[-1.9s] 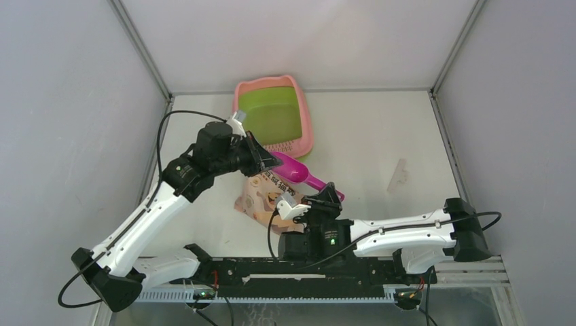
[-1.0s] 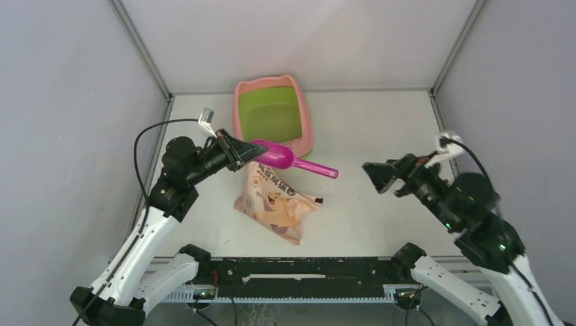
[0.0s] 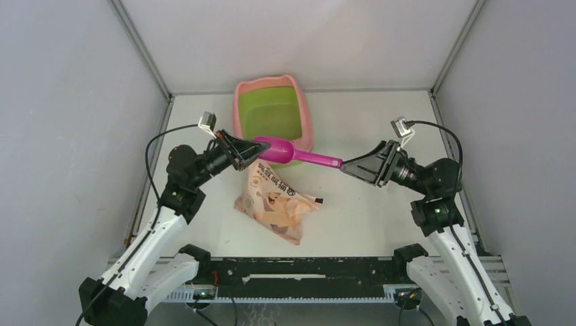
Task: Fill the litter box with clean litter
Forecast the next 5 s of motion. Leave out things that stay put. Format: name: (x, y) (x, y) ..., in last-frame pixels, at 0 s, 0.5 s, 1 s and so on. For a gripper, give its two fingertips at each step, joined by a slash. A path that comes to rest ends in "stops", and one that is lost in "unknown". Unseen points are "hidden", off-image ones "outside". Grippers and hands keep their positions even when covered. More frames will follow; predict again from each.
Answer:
magenta plastic scoop: (290, 153) (291, 155) (292, 155) (294, 153) (308, 159) (325, 167) (333, 172) (333, 175) (335, 175) (338, 170) (330, 184)
peach printed litter bag: (275, 204) (275, 204) (275, 204) (275, 204) (275, 204) (275, 204) (275, 204) (275, 204) (276, 204) (278, 192) (277, 188)
pink litter box rim: (273, 117) (273, 118) (273, 118) (273, 118) (273, 118) (273, 119) (273, 119) (273, 119) (273, 119) (274, 112) (272, 105)
robot's left gripper: (269, 144)/(269, 144) (271, 145)/(271, 145) (272, 147)/(272, 147) (272, 150)/(273, 146) (245, 157)/(256, 146) (238, 164)/(254, 156) (241, 157)/(261, 147) (247, 166)/(273, 162) (270, 175)/(270, 175) (277, 162)/(277, 162) (257, 188)/(257, 188)
robot's right gripper: (340, 166)/(339, 164) (322, 166)/(323, 166) (319, 162)/(320, 162) (316, 160)/(317, 160) (342, 161)/(344, 162) (351, 173)/(353, 174) (355, 176)/(358, 177) (355, 178)/(357, 179) (357, 178)/(359, 179) (359, 175)/(361, 176) (350, 183)/(353, 184)

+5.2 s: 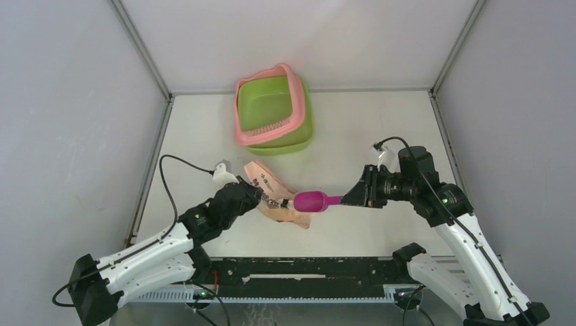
magenta plastic scoop: (321, 201) (325, 199) (322, 156) (337, 149) (324, 180) (310, 192) (307, 194) stops
pink litter box rim: (269, 104) (269, 104) (269, 104) (269, 104) (269, 104) (270, 104) (268, 104) (271, 106) (274, 108) (276, 111) (279, 113)
robot's left gripper: (260, 190)/(261, 189) (254, 196)/(254, 196) (246, 198)/(248, 197) (240, 133)/(259, 126) (277, 103)/(287, 101) (277, 116)/(285, 115) (279, 129)/(287, 128) (287, 126)/(295, 125) (290, 123)/(298, 123) (295, 126)/(301, 126) (299, 131)/(306, 130)
robot's right gripper: (342, 200)/(345, 201) (344, 199)/(347, 199) (338, 157)/(341, 158) (347, 146)/(351, 148) (334, 181)/(338, 182) (318, 194)/(322, 194) (316, 196)/(319, 196) stops

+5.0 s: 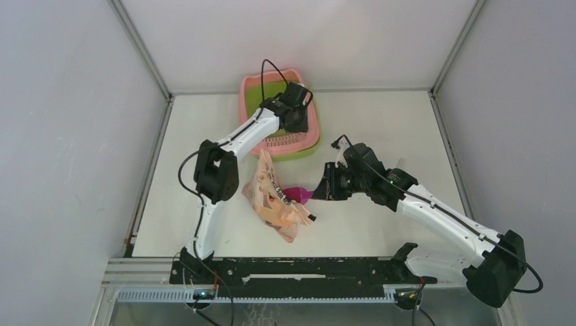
magenta plastic scoop: (304, 195) (304, 195) (302, 195) (301, 196) (298, 200) (291, 209) (289, 211) (291, 212) (294, 213) (302, 220) (307, 225)
peach printed litter bag: (275, 198) (274, 199) (273, 199) (272, 200) (268, 204) (261, 209) (259, 210) (260, 210) stops
robot's left gripper: (300, 131)/(307, 131) (299, 135)/(307, 135) (298, 137)/(311, 137) (288, 135)/(305, 136) (262, 142)/(281, 142) (262, 107)/(282, 104) (280, 115)/(295, 110) (296, 106)/(311, 101) (305, 103)/(313, 100) (308, 107)/(308, 107) (313, 114)/(313, 114)
robot's right gripper: (313, 197)/(317, 197) (312, 197)/(316, 197) (312, 197)/(315, 197) (310, 197)/(314, 197) (308, 201)/(311, 200) (303, 208)/(306, 207) (301, 211)/(304, 210) (302, 211)/(305, 211) (306, 212)/(309, 212) (318, 224)/(322, 223) (320, 227)/(324, 226)

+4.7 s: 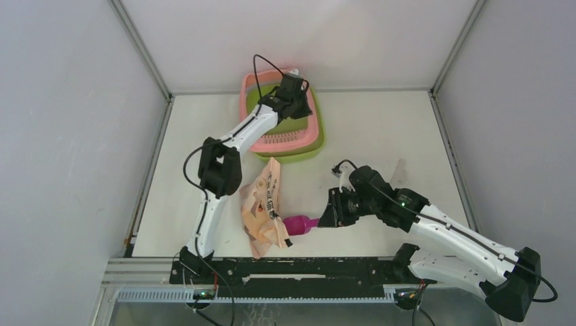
magenta plastic scoop: (306, 224) (307, 225) (307, 226) (307, 227) (307, 225) (302, 219) (282, 212) (269, 217) (259, 220) (257, 221) (263, 219)
peach printed litter bag: (264, 209) (264, 209) (264, 209) (264, 209) (264, 209) (262, 209) (256, 209) (249, 212) (244, 215) stops
robot's left gripper: (311, 113)/(311, 113) (314, 111)/(314, 111) (316, 119)/(316, 119) (315, 120)/(321, 119) (307, 121)/(320, 118) (287, 128)/(300, 125) (266, 156)/(280, 154) (263, 169)/(279, 168) (248, 187)/(269, 187) (237, 196)/(259, 196) (246, 201)/(247, 201)
robot's right gripper: (319, 225)/(323, 224) (320, 226)/(324, 226) (321, 227)/(324, 226) (321, 228)/(324, 227) (319, 227)/(323, 226) (319, 217)/(322, 216) (305, 212)/(307, 211) (289, 220)/(291, 219) (282, 220)/(284, 220) stops

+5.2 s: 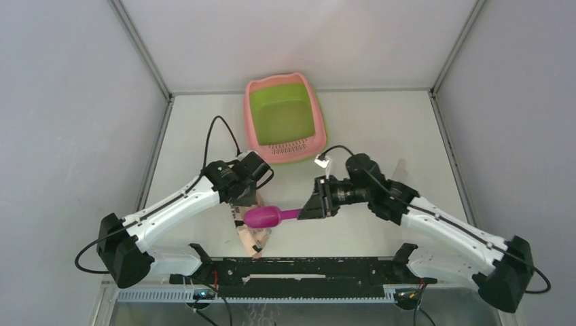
magenta plastic scoop: (273, 216) (303, 207) (314, 206) stops
peach printed litter bag: (249, 215) (253, 214) (255, 213) (256, 212) (254, 211) (254, 211) (254, 211) (253, 211) (250, 205) stops
pink litter box rim: (285, 118) (285, 118) (285, 118) (285, 118) (285, 118) (285, 118) (285, 118) (285, 118) (285, 116) (283, 110) (281, 105)
robot's left gripper: (246, 202)/(246, 202) (244, 199)/(244, 199) (246, 194)/(246, 194) (248, 191)/(248, 191) (244, 195)/(244, 195) (241, 193)/(241, 193) (240, 194)/(240, 194) (239, 194)/(239, 194) (230, 189)/(230, 189) (223, 190)/(223, 190) (222, 194)/(222, 194)
robot's right gripper: (298, 216)/(300, 215) (322, 208)/(325, 208) (329, 207)/(343, 208) (332, 193)/(350, 192) (293, 198)/(304, 195) (262, 195)/(271, 193) (254, 198)/(262, 196) (243, 203)/(243, 202) (244, 184)/(244, 184) stops

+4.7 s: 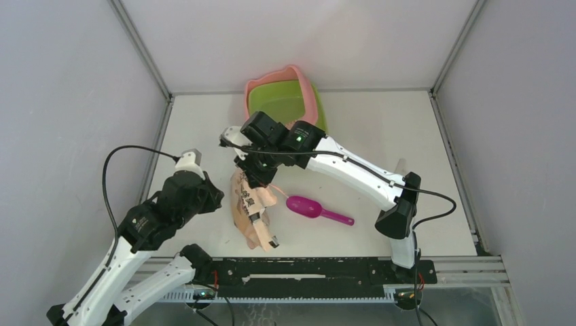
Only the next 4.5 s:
magenta plastic scoop: (316, 209) (316, 209) (316, 209) (316, 209) (316, 209) (316, 209) (316, 209) (322, 209) (327, 206) (330, 202)
peach printed litter bag: (252, 206) (253, 203) (254, 203) (256, 203) (259, 204) (257, 203) (251, 196) (251, 212) (258, 217) (261, 215)
robot's left gripper: (222, 193)/(222, 193) (225, 194)/(228, 194) (242, 204)/(253, 205) (245, 199)/(259, 199) (247, 192)/(271, 191) (248, 202)/(261, 204) (235, 207)/(247, 206) (217, 211)/(233, 206) (231, 205)/(249, 206) (244, 208)/(244, 208)
robot's right gripper: (251, 186)/(251, 186) (246, 181)/(246, 181) (235, 184)/(235, 184) (239, 178)/(239, 178) (250, 175)/(250, 175) (241, 188)/(241, 188) (252, 181)/(252, 181) (255, 186)/(255, 186) (254, 192)/(254, 192) (288, 172)/(293, 164)

